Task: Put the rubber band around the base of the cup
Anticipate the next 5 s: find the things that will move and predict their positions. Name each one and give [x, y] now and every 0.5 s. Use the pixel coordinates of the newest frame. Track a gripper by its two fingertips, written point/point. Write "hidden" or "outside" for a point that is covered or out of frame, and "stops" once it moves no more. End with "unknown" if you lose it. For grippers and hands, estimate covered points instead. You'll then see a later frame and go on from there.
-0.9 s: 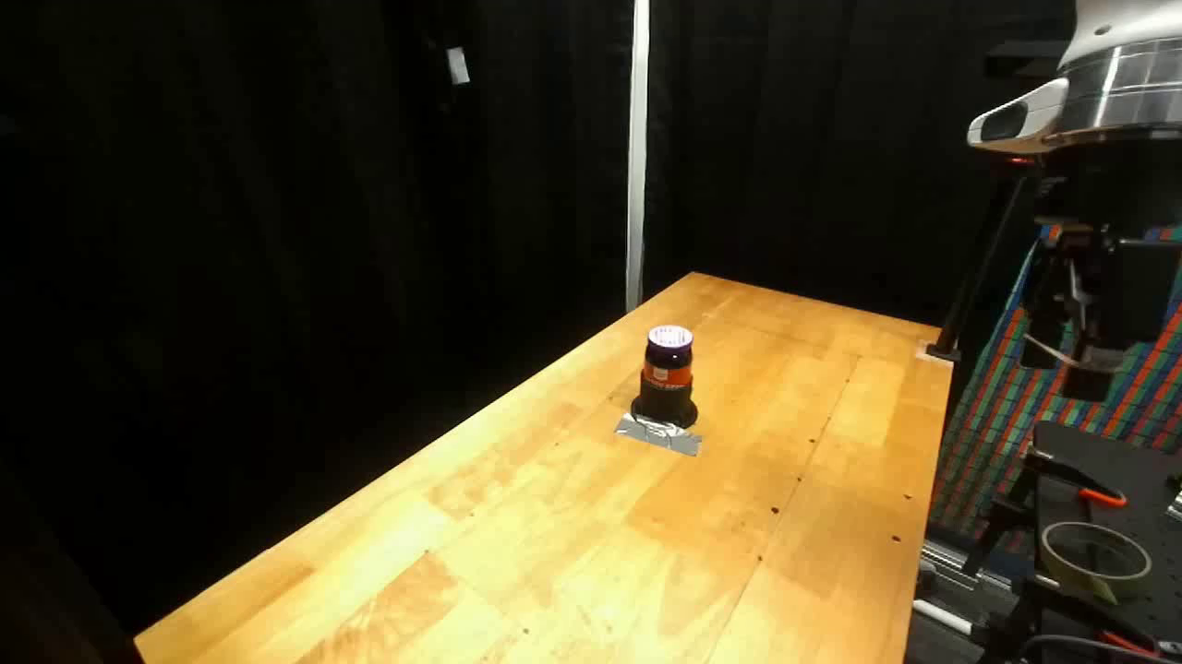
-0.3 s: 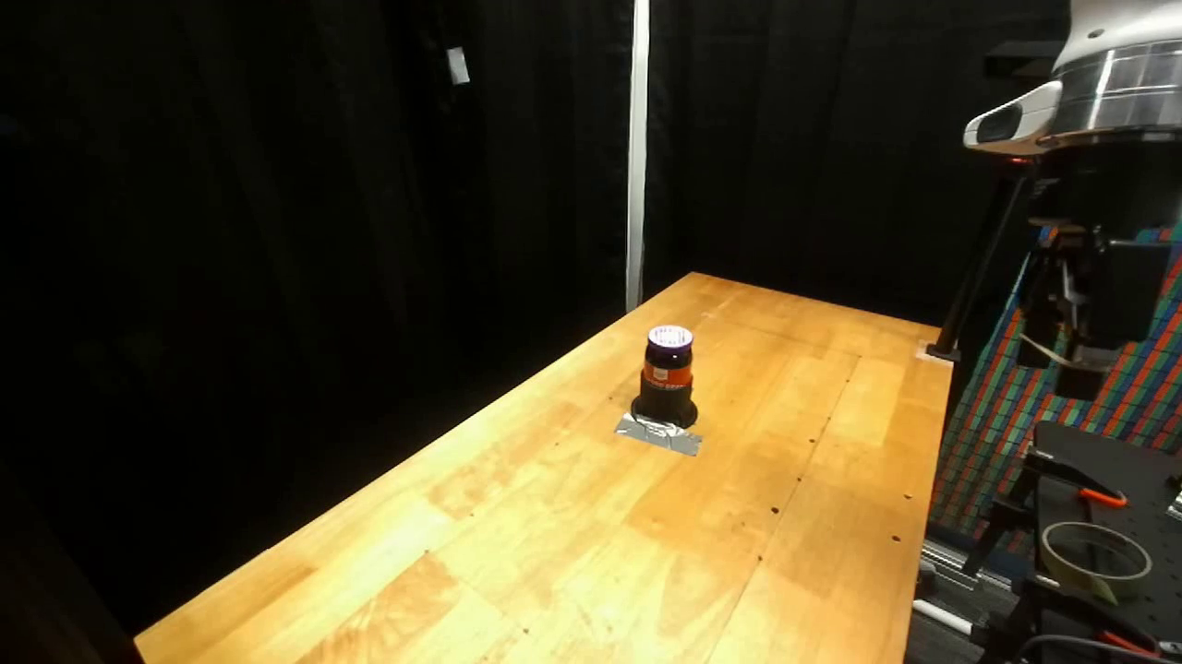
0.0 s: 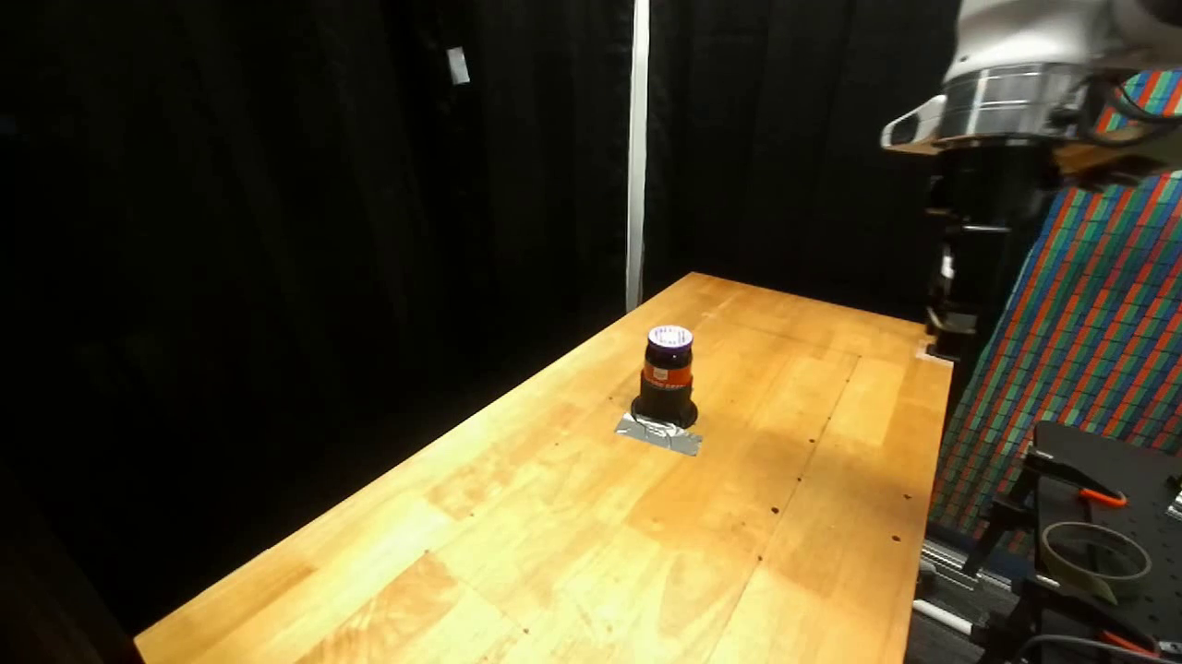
rubber band: [944, 332] [799, 300] [726, 293] [677, 307] [649, 325] [657, 338] [680, 349] [680, 353] stops
gripper: [938, 335]/[949, 355] [800, 310]/[792, 326] [735, 298]/[724, 321] [666, 302]/[650, 324] [661, 326]/[645, 350] [670, 338]/[654, 365] [702, 344]/[685, 372] [700, 347]/[684, 376] [697, 349]/[679, 377] [705, 354]/[687, 383] [714, 373]/[701, 396]

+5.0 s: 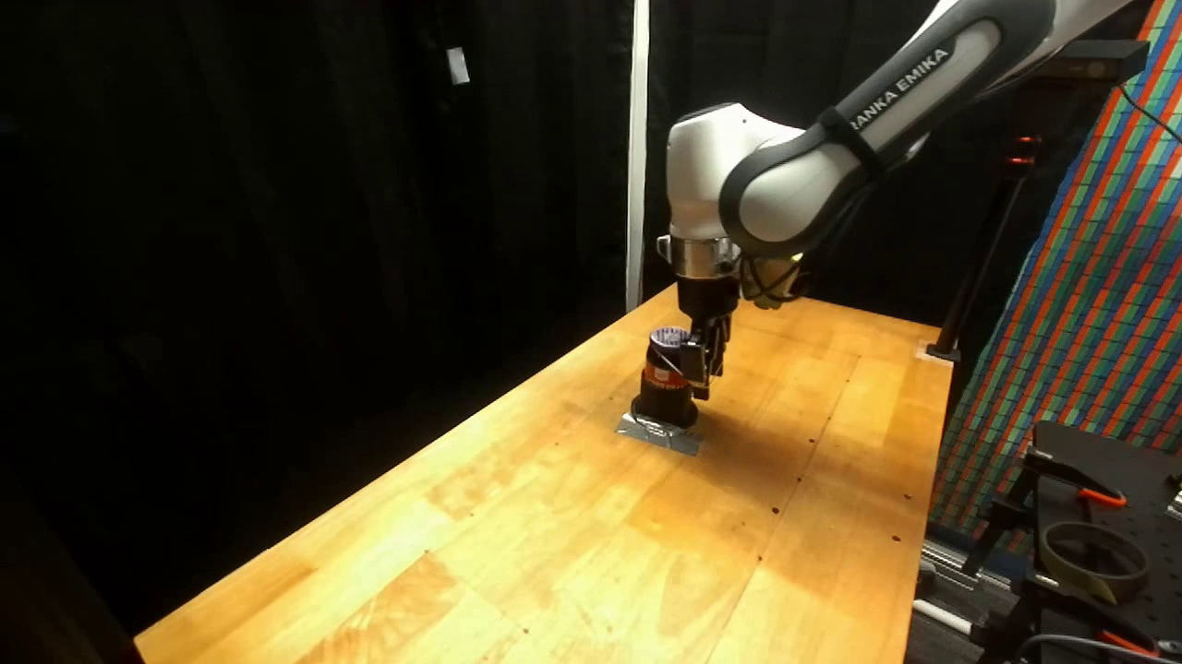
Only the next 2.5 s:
rubber band: [680, 361] [688, 361] [688, 368] [652, 417] stops
gripper: [714, 373]/[701, 396] [721, 390]/[718, 396] [736, 362]/[732, 368] [717, 319]/[713, 324] [756, 373]/[752, 382] [829, 373]/[824, 413]

